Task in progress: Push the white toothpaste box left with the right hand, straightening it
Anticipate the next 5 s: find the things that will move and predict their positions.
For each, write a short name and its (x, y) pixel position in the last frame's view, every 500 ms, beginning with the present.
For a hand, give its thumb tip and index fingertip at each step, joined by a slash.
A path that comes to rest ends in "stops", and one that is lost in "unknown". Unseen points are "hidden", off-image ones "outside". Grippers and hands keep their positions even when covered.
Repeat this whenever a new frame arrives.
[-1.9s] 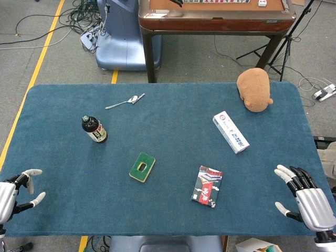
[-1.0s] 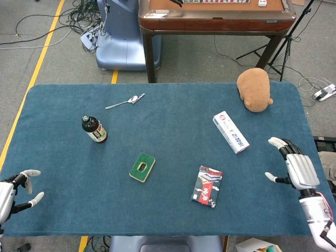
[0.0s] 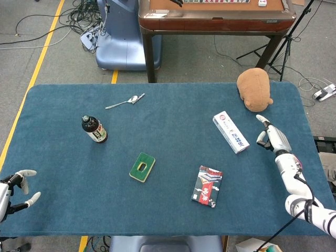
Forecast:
white toothpaste box: (231, 132) (231, 132) (226, 133) (222, 135) (214, 138) (211, 141) (211, 141) (204, 142) (195, 141) (187, 140) (185, 140)
right robot hand: (264, 132)/(257, 116) (251, 135)/(245, 121) (242, 139)/(236, 125) (237, 142)/(229, 129) (230, 145)/(221, 132) (228, 149)/(218, 136) (230, 152)/(219, 140) (222, 155)/(212, 143) (213, 155)/(202, 143) (203, 157)/(192, 145) (214, 148)/(203, 134)

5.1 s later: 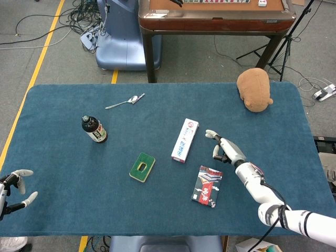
white toothpaste box: (185, 140) (185, 140) (185, 140) (185, 140) (184, 142) (182, 147) (180, 154) (177, 161) (172, 169) (170, 173) (170, 173)
right robot hand: (217, 145)/(206, 131) (214, 130)/(205, 117) (204, 125)/(196, 112) (202, 125)/(194, 112) (201, 128)/(193, 116) (200, 132)/(190, 120) (199, 138)/(189, 127) (199, 144)/(187, 133) (193, 151)/(180, 140) (195, 150)/(181, 139) (216, 150)/(204, 135)

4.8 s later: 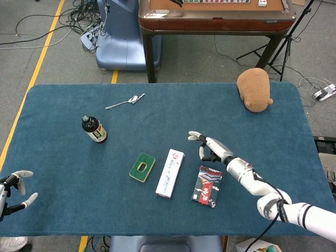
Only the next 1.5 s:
left robot hand: (37, 193)/(33, 173) (41, 193)/(38, 174) (46, 194)/(43, 175) (48, 194)/(45, 176)
right robot hand: (202, 146)/(189, 133) (238, 154)/(226, 137) (270, 182)/(258, 162) (285, 197)/(274, 175)

